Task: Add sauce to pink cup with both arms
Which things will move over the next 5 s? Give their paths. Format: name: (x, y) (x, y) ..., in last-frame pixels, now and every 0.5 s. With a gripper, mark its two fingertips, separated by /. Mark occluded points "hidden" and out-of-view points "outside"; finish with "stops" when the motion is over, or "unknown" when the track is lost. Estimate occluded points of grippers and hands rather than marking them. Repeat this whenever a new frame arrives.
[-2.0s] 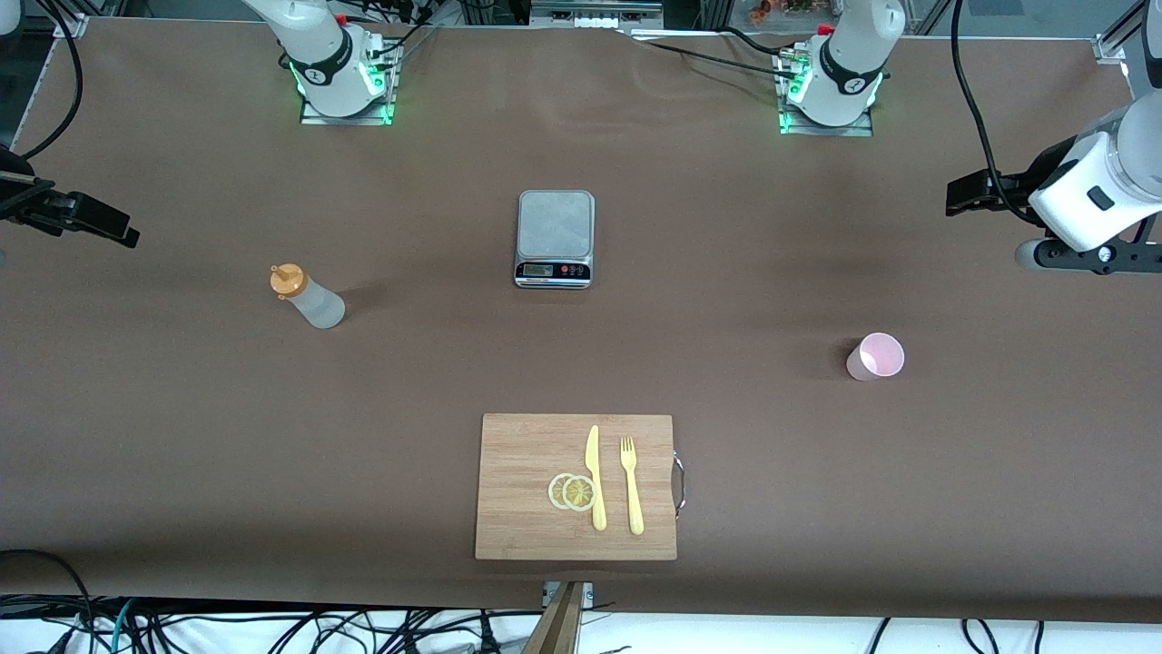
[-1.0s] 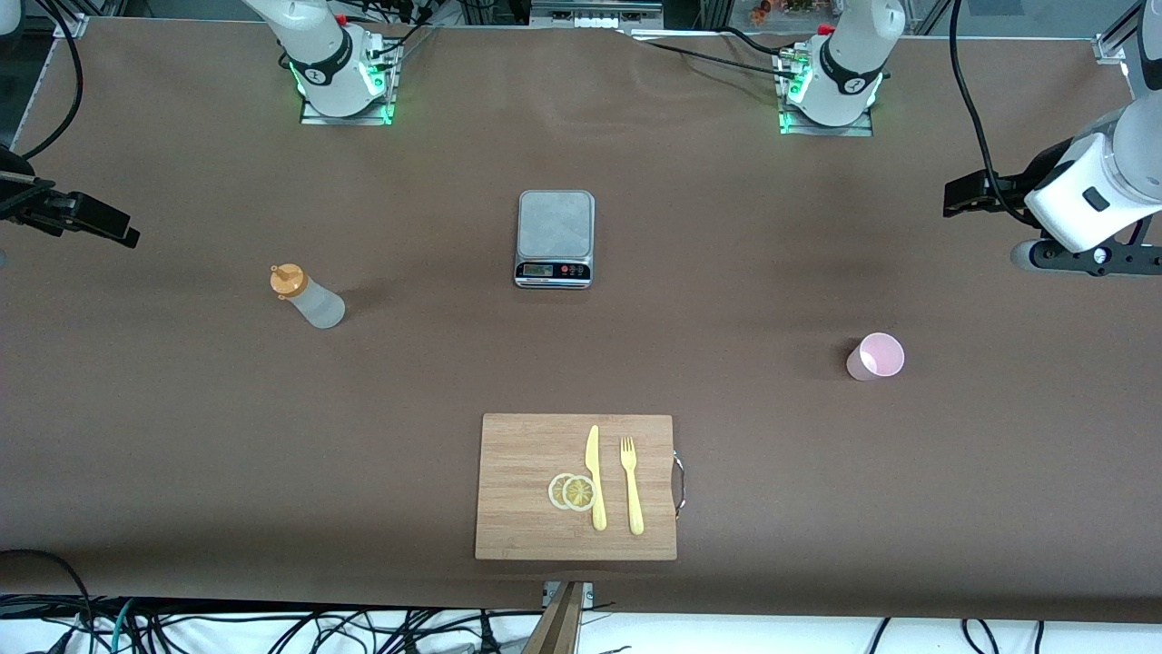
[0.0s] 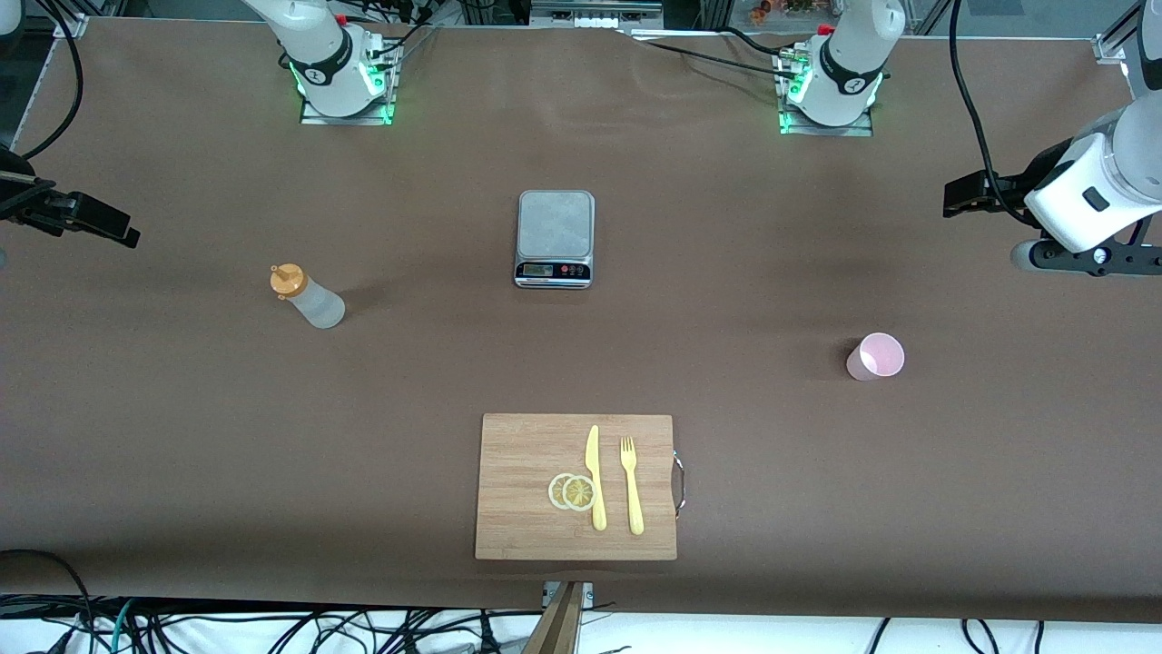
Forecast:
robot's left gripper: (948, 209)/(1022, 214) (948, 209)/(1022, 214) (948, 209)/(1022, 214) (947, 212)/(1020, 216) (944, 234)/(1015, 238) (949, 288)/(1012, 287) (904, 325)/(961, 326) (888, 342)/(939, 346) (882, 351)/(930, 354) (880, 353)/(925, 356) (893, 355)/(901, 355)

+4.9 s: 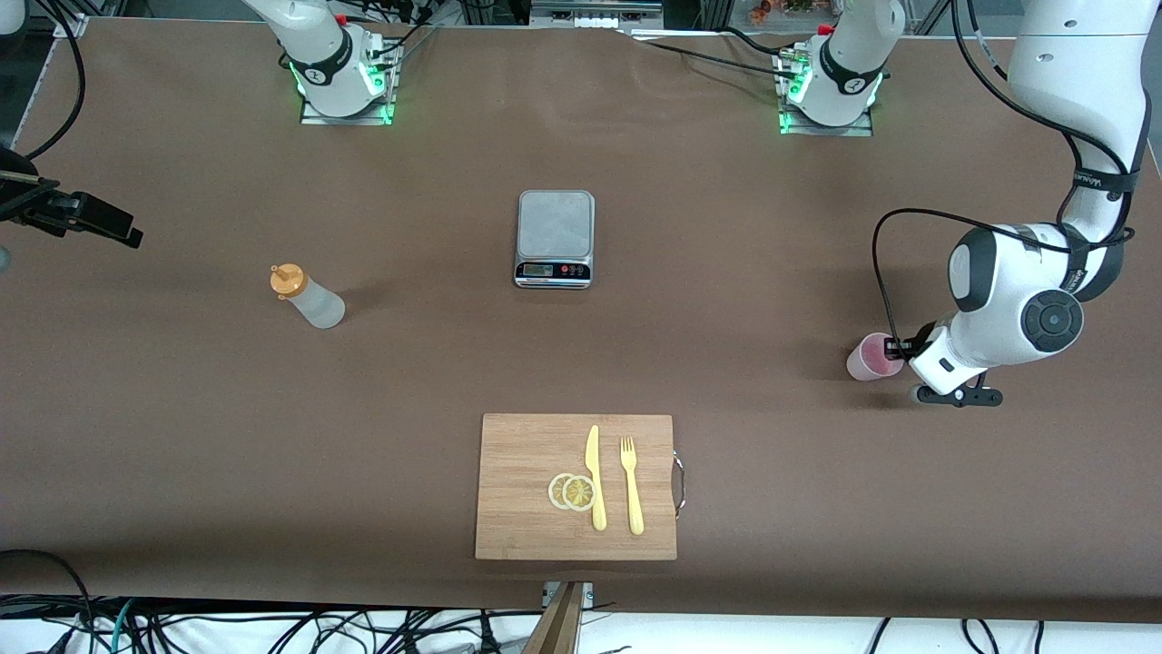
pink cup: (875, 356) (823, 338) (771, 319) (732, 305) hidden hidden hidden hidden hidden (552, 213) (552, 213)
robot's left gripper: (888, 354)/(907, 355) (898, 359)/(900, 359) (842, 347)/(844, 347) (726, 294)/(728, 294) (634, 237)/(636, 237) (589, 221)/(591, 222) (572, 214)/(573, 214) (559, 213)/(575, 216) (571, 214)/(626, 222) (729, 266)/(792, 259) (929, 273)/(996, 272)
robot's right gripper: (66, 230)/(135, 240) (66, 230)/(135, 240) (66, 230)/(135, 240) (66, 230)/(135, 240) (66, 230)/(135, 240) (79, 242)/(147, 249) (112, 277)/(171, 267) (145, 304)/(175, 268) (220, 321)/(223, 272) (272, 321)/(269, 272) (323, 319)/(316, 274)

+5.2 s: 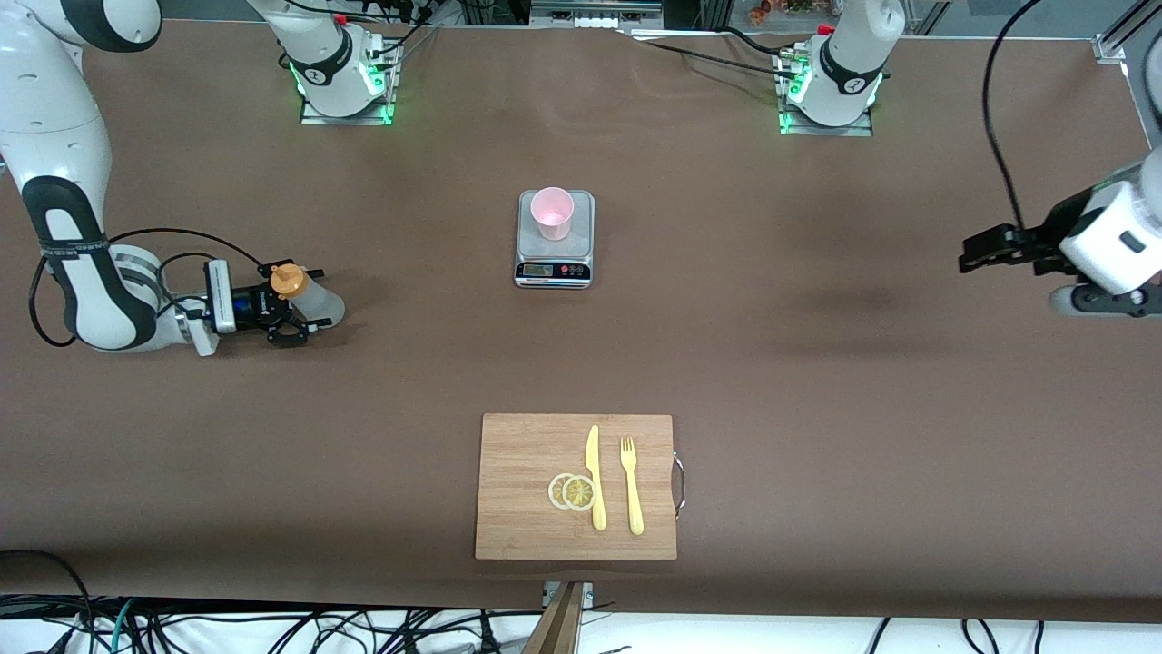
sauce bottle with orange cap: (309, 298) (317, 298) (325, 298) (364, 275) (405, 250) hidden (461, 209) (460, 219) (459, 232) (458, 245) (410, 262)
robot's left gripper: (965, 263)/(1033, 265) (976, 230)/(1044, 236) (964, 227)/(1031, 235) (953, 227)/(1020, 236) (956, 229)/(1024, 238) stops
robot's right gripper: (333, 318)/(325, 273) (343, 311)/(335, 279) (353, 298)/(348, 283) (360, 277)/(354, 262) (394, 256)/(391, 241) (436, 233)/(436, 218) (460, 217)/(461, 203) (461, 207)/(463, 192) (462, 207)/(464, 193) (460, 242)/(460, 227) (414, 290)/(411, 275)

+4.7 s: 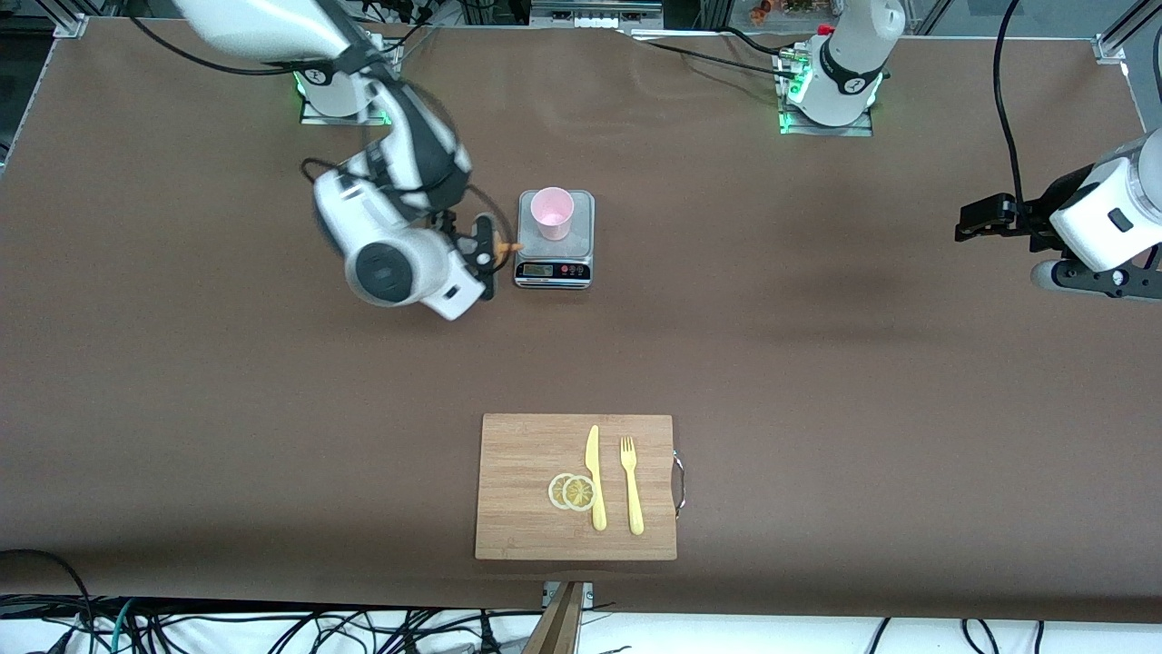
sauce bottle with orange cap: (457, 249) (389, 268) (321, 287) (304, 289) stops
robot's right gripper: (454, 256)/(454, 241) (391, 295)/(388, 280) (343, 291)/(339, 277) (334, 289)/(331, 276) (332, 296)/(327, 273) (303, 305)/(289, 259) (235, 303)/(222, 254) (194, 304)/(200, 250) (168, 299)/(204, 253) (161, 279)/(220, 262) (107, 239)/(174, 240)

